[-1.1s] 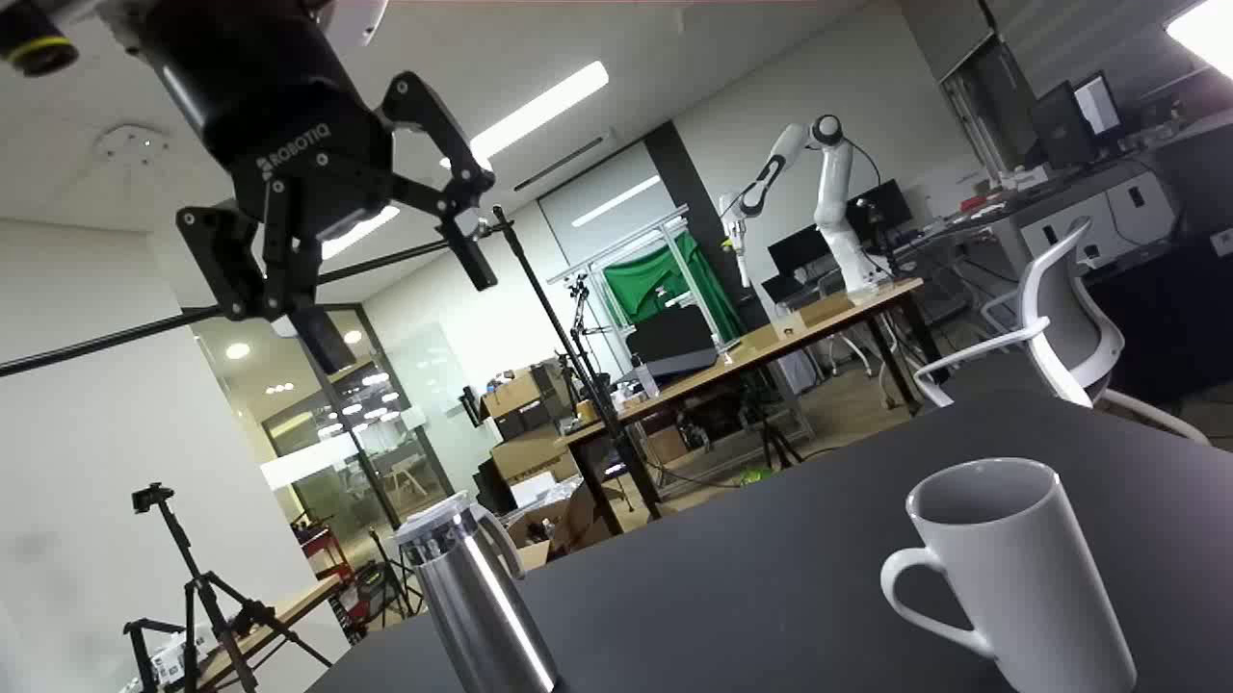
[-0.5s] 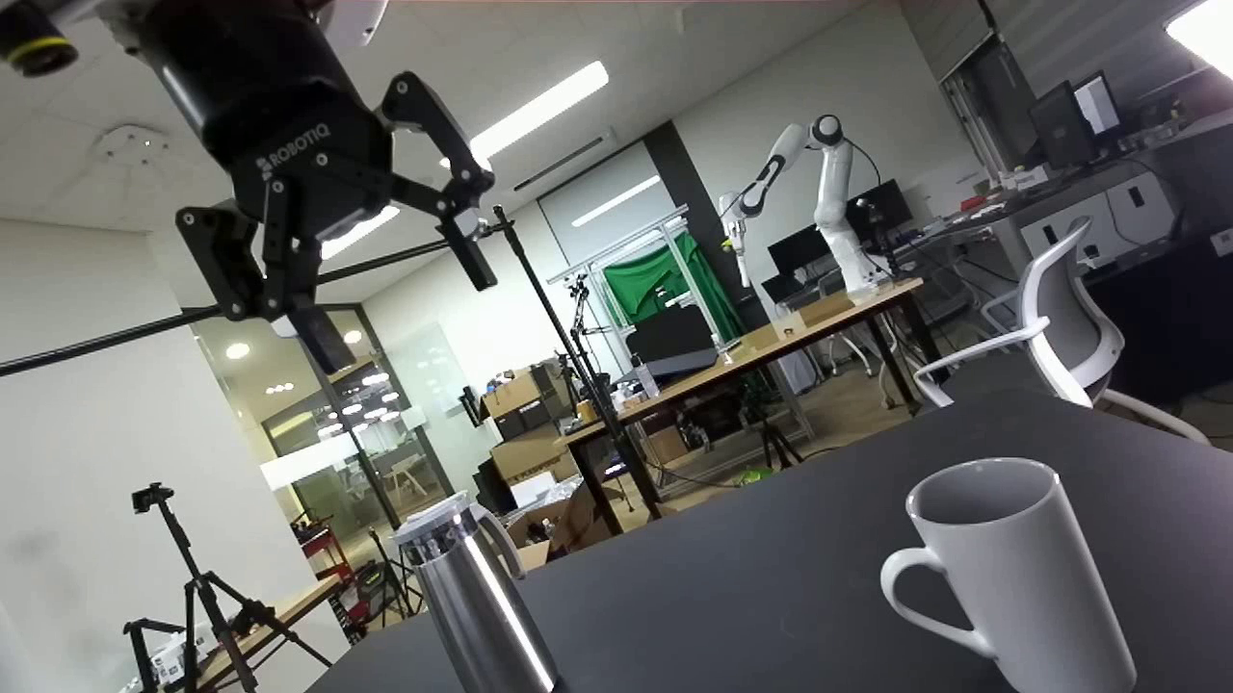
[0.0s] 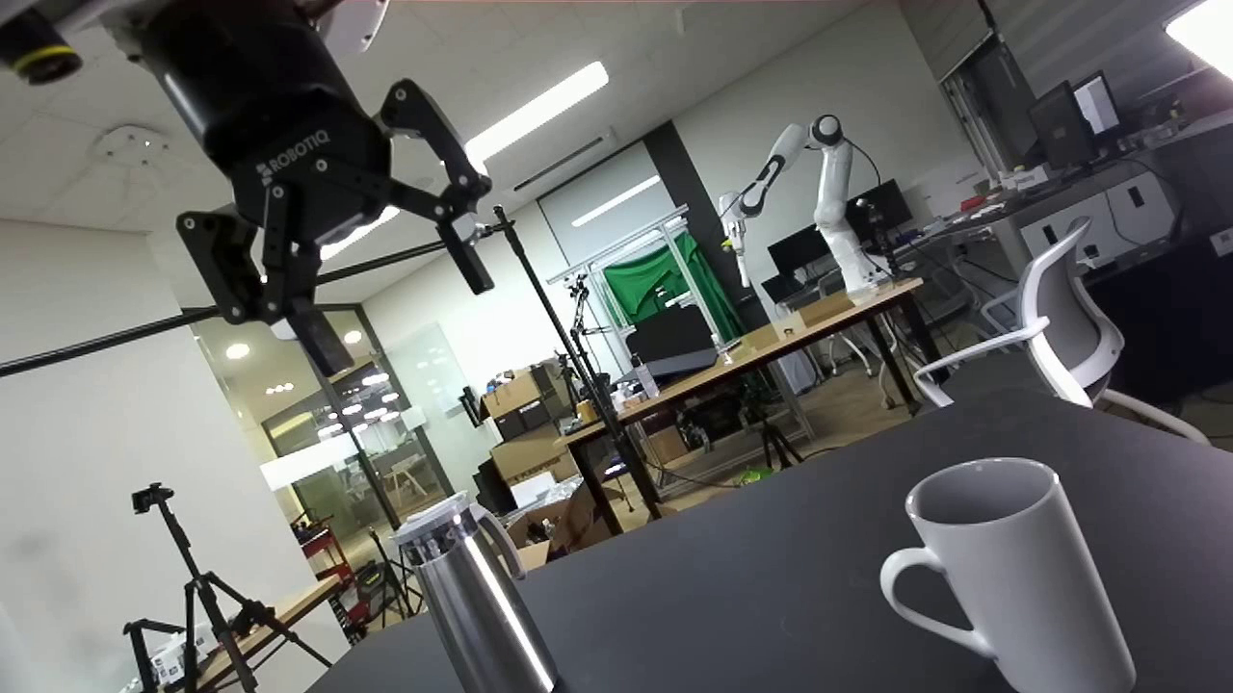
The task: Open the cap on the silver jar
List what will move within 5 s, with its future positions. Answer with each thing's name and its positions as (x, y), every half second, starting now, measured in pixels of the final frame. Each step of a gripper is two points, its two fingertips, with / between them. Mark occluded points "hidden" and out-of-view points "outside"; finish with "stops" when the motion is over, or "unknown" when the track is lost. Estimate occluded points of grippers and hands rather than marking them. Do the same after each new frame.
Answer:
gripper: (481, 294)/(348, 369) (425, 357)/(371, 391) (411, 437)/(409, 438) (406, 470)/(405, 471) (411, 503)/(410, 503) (417, 513)/(417, 513) (419, 516)/(418, 516) (409, 505)/(409, 505) (376, 431)/(370, 434) (389, 354)/(322, 382) (431, 308)/(303, 352)

